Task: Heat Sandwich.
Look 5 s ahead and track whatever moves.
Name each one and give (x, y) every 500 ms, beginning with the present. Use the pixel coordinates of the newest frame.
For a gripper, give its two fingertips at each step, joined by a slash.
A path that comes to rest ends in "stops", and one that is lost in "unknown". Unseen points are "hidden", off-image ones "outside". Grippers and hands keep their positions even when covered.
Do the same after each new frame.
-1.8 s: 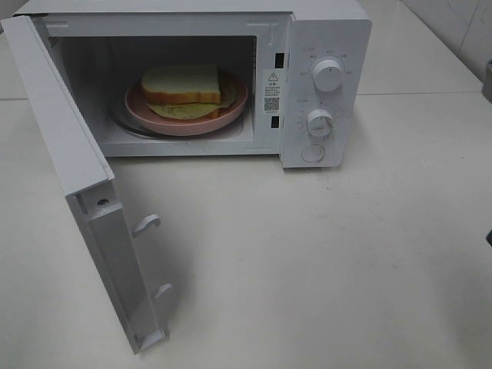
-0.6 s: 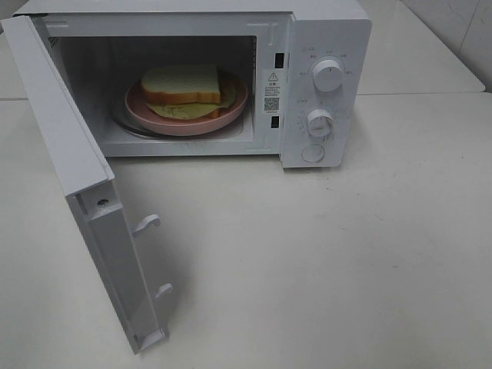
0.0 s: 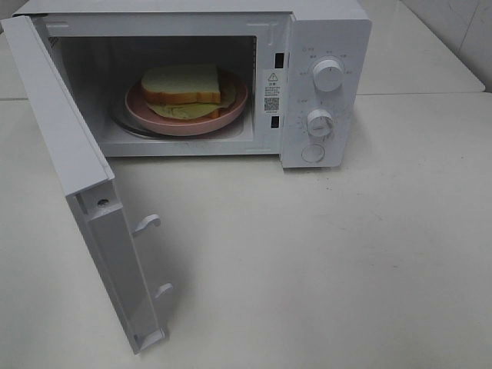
white microwave door: (80, 169) (80, 169) (80, 169) (80, 169) (80, 169) (80, 169) (80, 169) (84, 168) (93, 164) (103, 161) (129, 135)
left gripper: outside outside outside outside outside outside outside outside outside (47, 108)/(52, 114) (97, 89)/(103, 94)

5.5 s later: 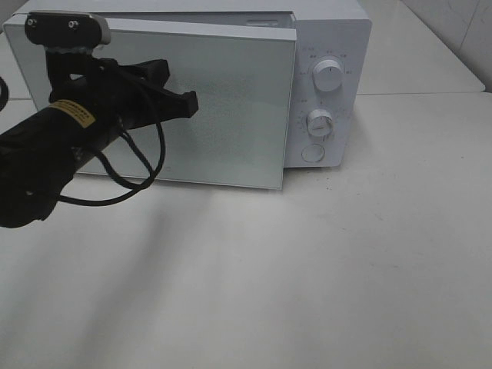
left gripper: (161, 65)/(167, 70) (200, 64)/(207, 68) (239, 62)/(246, 65) (256, 60)/(264, 63) (256, 61)/(264, 64) (228, 72)/(236, 76) (214, 128)/(221, 132) (159, 185)/(159, 195) (127, 220)/(121, 232) outside outside

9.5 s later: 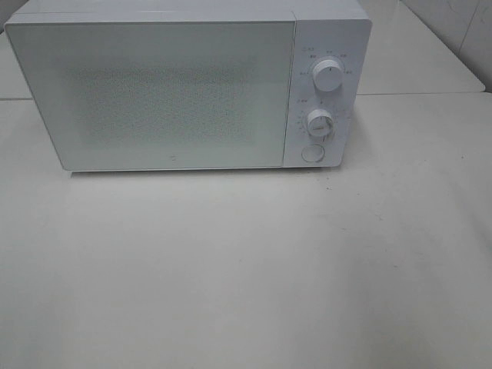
right gripper: outside (470, 87)/(477, 76) (432, 105)/(440, 96) (381, 117)/(396, 114) (353, 135)/(375, 133) (329, 138)/(358, 138) (313, 120)/(345, 120) (297, 119)/(340, 119) (293, 120)/(339, 120) (308, 122)/(331, 122) (308, 122)/(331, 122)

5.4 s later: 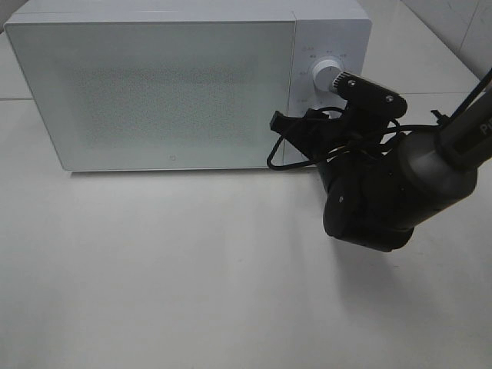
right gripper: (309, 118)/(331, 127) (315, 113)/(324, 132) (321, 111)/(318, 134) (322, 111)/(318, 135) (323, 110)/(318, 136) (320, 113)/(316, 139) (316, 118)/(313, 143) (315, 138)/(315, 165) (323, 184)/(328, 206) (364, 214)/(372, 228) (424, 208)/(435, 228)

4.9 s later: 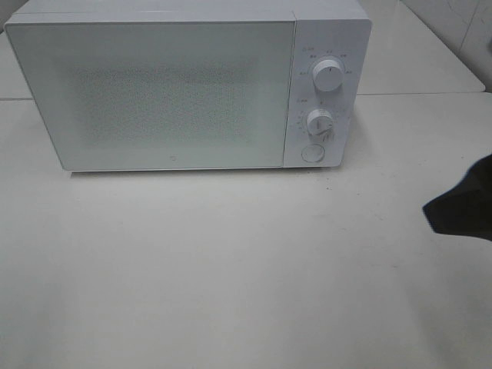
right gripper: (424, 208)/(435, 228) outside outside outside outside outside outside outside outside (411, 116)/(421, 109) (381, 132)/(394, 131)

